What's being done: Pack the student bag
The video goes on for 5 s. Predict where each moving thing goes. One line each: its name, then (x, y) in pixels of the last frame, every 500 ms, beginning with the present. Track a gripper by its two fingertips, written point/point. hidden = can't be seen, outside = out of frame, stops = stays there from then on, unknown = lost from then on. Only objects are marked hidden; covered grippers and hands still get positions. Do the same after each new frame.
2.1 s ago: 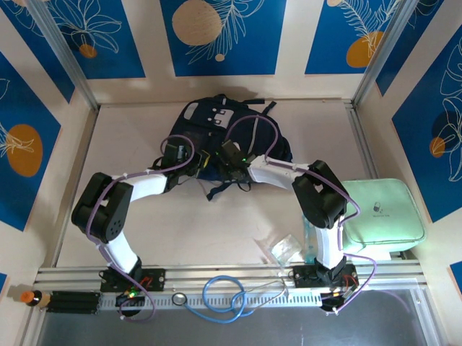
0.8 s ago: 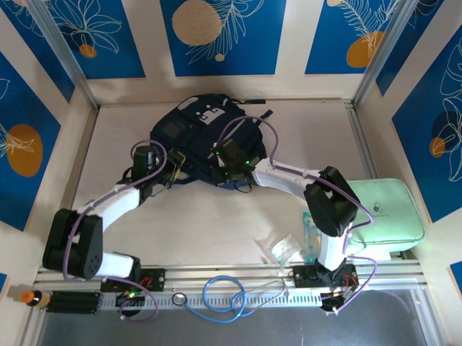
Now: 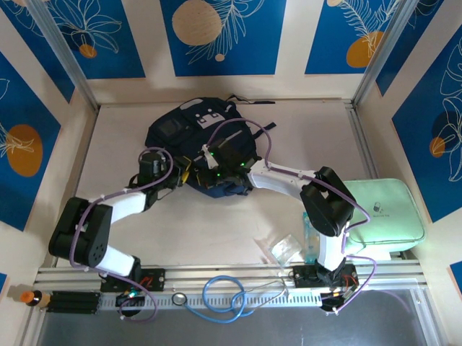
navy blue backpack: (203, 146) (204, 145) (204, 145) (204, 145) (205, 146) (217, 151) (214, 150) stops
robot's left gripper: (188, 172)/(190, 163) (193, 166)/(193, 165) (193, 166)/(193, 165) (192, 166)/(193, 166) (192, 167)/(193, 167) (187, 162)/(188, 160) (159, 169)/(165, 158) (175, 174)/(178, 162) (184, 174)/(186, 167) (185, 169)/(186, 168) (185, 168)/(186, 167)
robot's right gripper: (201, 180)/(201, 180) (210, 180)/(210, 180) (242, 170)/(242, 170) (238, 170)/(242, 169) (253, 162)/(253, 162) (240, 182)/(240, 182) (200, 176)/(200, 176) (192, 176)/(192, 176) (192, 177)/(192, 177) (208, 181)/(208, 181) (232, 174)/(233, 174)

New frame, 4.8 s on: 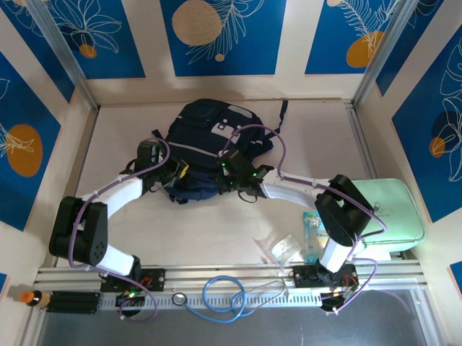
robot's left gripper: (185, 168)/(186, 167) (186, 166)/(187, 165) (187, 166)/(188, 165) (187, 166)/(187, 165) (189, 170)/(189, 169) (190, 174)/(191, 173) (188, 177)/(194, 171) (199, 168)/(212, 167) (214, 177)/(224, 178) (220, 175)/(227, 176) (221, 175)/(224, 175)
robot's right gripper: (223, 180)/(223, 180) (243, 160)/(243, 160) (250, 150)/(251, 150) (249, 142)/(261, 145) (221, 155)/(232, 159) (216, 168)/(226, 171) (219, 168)/(230, 171) (240, 152)/(251, 158) (247, 153)/(258, 160) stops

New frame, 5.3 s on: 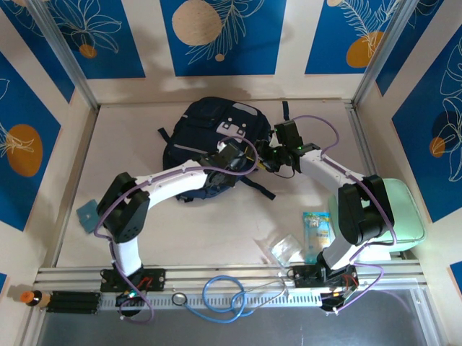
navy blue backpack: (214, 147) (214, 147) (214, 146) (214, 146) (214, 146) (214, 146) (214, 146) (221, 149) (230, 152) stops
robot's left gripper: (223, 174)/(224, 174) (223, 173)/(223, 173) (219, 177)/(220, 177) (203, 184)/(203, 184) (205, 178)/(215, 180) (213, 178)/(217, 179) (202, 177)/(202, 177) (206, 170)/(207, 170) (242, 171)/(243, 171) (249, 172)/(249, 173) (248, 174)/(248, 174)
robot's right gripper: (247, 155)/(258, 162) (239, 151)/(246, 157) (232, 152)/(238, 156) (234, 153)/(236, 154) (234, 153)/(236, 154) (234, 153)/(235, 154) (236, 153)/(236, 154) (251, 147)/(257, 152) (267, 157)/(273, 165) (262, 157)/(265, 163) (264, 161)/(265, 162)

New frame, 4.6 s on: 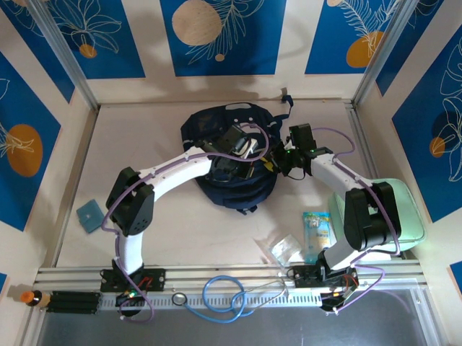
small teal wallet: (90, 216) (90, 216) (90, 216) hidden hidden (93, 214) (94, 214) (112, 206) (146, 196) (160, 192) (161, 191)
robot's left gripper: (249, 172)/(249, 173) (247, 175)/(247, 175) (216, 185)/(217, 185) (203, 170)/(203, 171) (171, 163)/(189, 164) (106, 196)/(126, 181) (95, 214)/(108, 195) (110, 206)/(122, 189) (159, 194)/(170, 179) (149, 183)/(160, 170) (149, 200)/(158, 190)
robot's right gripper: (262, 158)/(265, 163) (265, 161)/(265, 162) (269, 161)/(269, 162) (268, 162)/(269, 162) (261, 154)/(272, 162) (260, 148)/(276, 157) (260, 144)/(275, 153) (260, 145)/(275, 153) (250, 146)/(265, 153) (201, 161)/(216, 163) (177, 181)/(185, 181)

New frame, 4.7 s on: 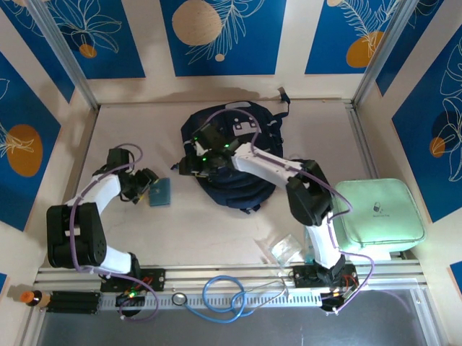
small teal wallet: (160, 192) (162, 190) (163, 189) (166, 188) (204, 152) (252, 145) (300, 148) (287, 150) (274, 153) (261, 156) hidden
robot's left gripper: (144, 195)/(156, 182) (152, 198)/(157, 192) (156, 197)/(159, 194) (156, 197)/(161, 192) (156, 162)/(170, 155) (217, 157)/(237, 169) (237, 167)/(247, 179) (238, 166)/(240, 169) (240, 157)/(241, 157) (247, 144)/(248, 144) (243, 136)/(244, 136)
robot's right gripper: (184, 172)/(198, 173) (174, 183)/(182, 182) (170, 188)/(177, 187) (173, 188)/(173, 188) (204, 156)/(204, 156) (280, 147)/(280, 147) (303, 151)/(303, 151) (302, 154)/(302, 154) (299, 158)/(300, 158) (269, 160)/(269, 160) (248, 140)/(252, 145)

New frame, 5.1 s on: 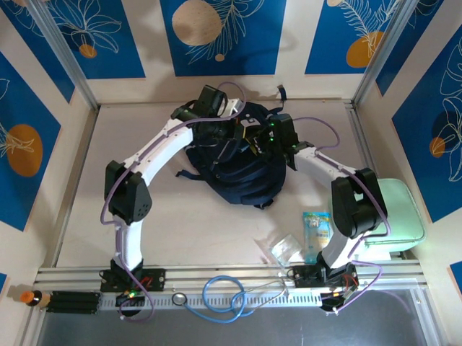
navy blue backpack: (238, 153) (238, 152) (238, 151) (238, 151) (237, 151) (231, 150) (228, 147) (226, 145) stops
robot's left gripper: (242, 134)/(243, 134) (236, 140)/(246, 139) (200, 157)/(210, 153) (211, 161)/(216, 159) (216, 160)/(217, 159) (211, 163)/(211, 162) (217, 160)/(217, 160) (223, 158)/(223, 158) stops
robot's right gripper: (248, 138)/(253, 145) (274, 149)/(281, 161) (276, 159)/(286, 171) (263, 159)/(275, 169) (254, 159)/(267, 167) (249, 144)/(261, 150) (255, 156)/(269, 160) (230, 175)/(236, 176) (231, 170)/(238, 171) (238, 171)/(239, 171) (255, 175)/(255, 175)

